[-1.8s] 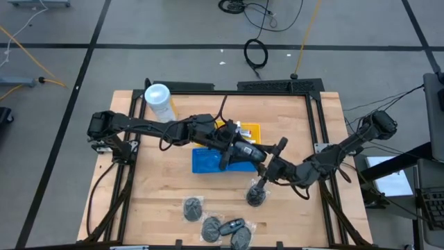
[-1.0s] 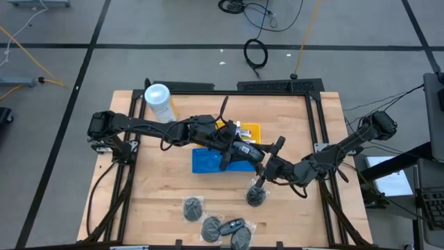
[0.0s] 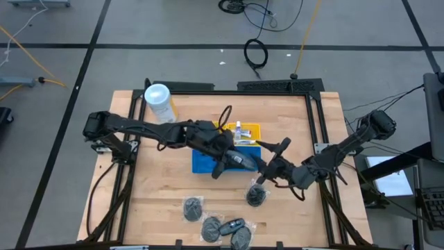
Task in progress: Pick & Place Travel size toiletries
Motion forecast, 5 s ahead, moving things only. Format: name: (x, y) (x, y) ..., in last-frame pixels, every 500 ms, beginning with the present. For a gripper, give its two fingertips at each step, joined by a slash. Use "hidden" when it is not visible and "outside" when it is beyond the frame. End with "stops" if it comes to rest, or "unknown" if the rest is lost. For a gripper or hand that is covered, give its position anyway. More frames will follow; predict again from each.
dark gray toiletry bottle: (240, 160) (223, 158) (209, 157) (207, 158) (206, 160) stops
robot's left gripper: (245, 158)/(244, 166) (219, 148)/(221, 156) (210, 153)/(212, 161) stops
robot's right gripper: (250, 152)/(256, 142) (251, 154)/(258, 144) (248, 164)/(252, 153) (246, 174)/(249, 162) (247, 176)/(250, 164) (247, 191)/(247, 178) (244, 221)/(239, 210) (237, 236)/(232, 225) (234, 235)/(229, 224) (234, 235)/(229, 221) (232, 232)/(228, 218)

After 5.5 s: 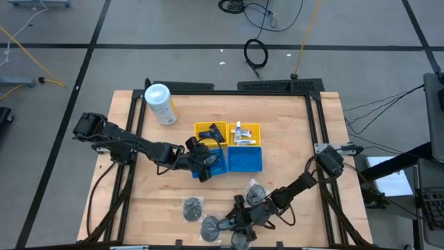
dark gray toiletry bottle: (230, 223) (229, 223) (229, 221) (231, 211) (235, 195) (238, 181) (237, 171) (236, 167) (235, 163) (232, 160) (231, 160)
robot's left gripper: (211, 151)/(215, 162) (211, 151)/(215, 162) (211, 151)/(215, 162) (212, 152)/(217, 162) (224, 158)/(227, 169) (233, 156)/(235, 164) (233, 158)/(235, 167) (233, 162)/(234, 170) (233, 161)/(234, 169) (233, 158)/(235, 165) (233, 158)/(235, 163)
robot's right gripper: (229, 231)/(226, 218) (228, 227)/(226, 217) (228, 226)/(225, 217) (227, 220)/(225, 210) (231, 195)/(232, 185) (233, 183)/(235, 173) (234, 173)/(237, 163) (233, 168)/(237, 158) (233, 166)/(236, 156) (230, 163)/(234, 153) (230, 164)/(233, 154)

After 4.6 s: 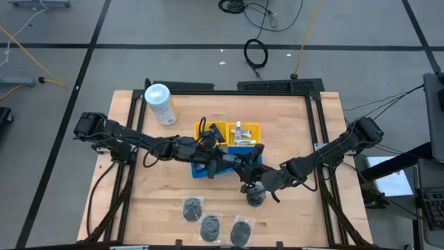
dark gray toiletry bottle: (232, 160) (230, 160) (229, 159) (220, 158) (205, 159) (205, 161) stops
robot's left gripper: (234, 157)/(235, 164) (233, 157)/(234, 163) (232, 157)/(234, 163) (219, 153)/(221, 159) (205, 156)/(209, 163) (206, 161)/(211, 167) stops
robot's right gripper: (230, 163)/(233, 153) (229, 165)/(233, 154) (231, 167)/(235, 155) (234, 167)/(237, 156) (234, 167)/(237, 156) (234, 167)/(237, 156) (234, 167)/(237, 156) (239, 190)/(239, 179) (258, 204)/(258, 194) (268, 200)/(269, 191) (269, 196)/(270, 187)

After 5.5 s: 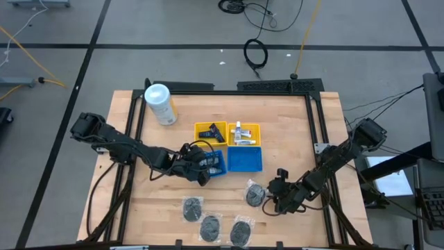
dark oval pad in clear wrapper: (255, 195) (253, 197) (251, 198) (252, 189) (249, 168) (244, 157) (243, 158) stops
robot's left gripper: (208, 157)/(212, 164) (208, 157)/(212, 164) (208, 157)/(212, 164) (208, 157)/(212, 164) (211, 158)/(215, 165) (211, 158)/(215, 165) (211, 158)/(215, 166) (211, 161)/(215, 169) (204, 185)/(206, 194) (186, 185)/(189, 193) (184, 185)/(189, 195)
robot's right gripper: (267, 197)/(268, 189) (264, 199)/(264, 199) (262, 198)/(262, 198) (258, 190)/(258, 190) (256, 166)/(256, 166) (250, 152)/(250, 152) (248, 154)/(248, 154) (247, 156)/(248, 153) stops

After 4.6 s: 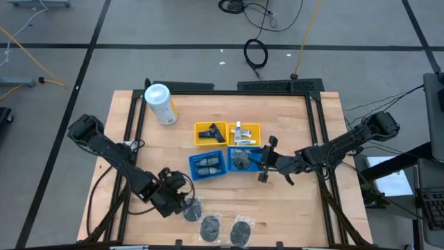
dark oval pad in clear wrapper: (193, 209) (193, 209) (193, 209) (193, 209) (193, 209) (193, 209) (193, 211) (192, 214) (194, 208) (202, 180) (209, 165)
robot's left gripper: (185, 185)/(189, 193) (185, 186)/(190, 196) (194, 185)/(196, 195) (194, 187)/(196, 197) (199, 192)/(200, 203) (199, 197)/(199, 207) (198, 201)/(197, 208) (198, 204)/(198, 204) (199, 205)/(199, 205) (203, 175)/(203, 175) (205, 156)/(205, 156)

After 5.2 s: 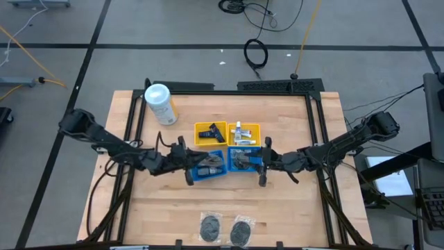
dark oval pad in clear wrapper: (212, 160) (234, 160) (241, 158) stops
robot's left gripper: (209, 154)/(209, 154) (226, 156)/(226, 156) (240, 156)/(240, 156) (240, 155)/(240, 155) (237, 147)/(238, 151) (227, 154)/(229, 161) (223, 177)/(224, 185) stops
robot's right gripper: (242, 161)/(243, 155) (241, 164)/(242, 157) (241, 164)/(242, 157) (242, 161)/(242, 160) (242, 161)/(243, 160) (245, 157)/(245, 156) (248, 156)/(248, 155) (248, 156)/(248, 155) (247, 155)/(248, 150) (245, 155)/(245, 147) (247, 179)/(244, 170)

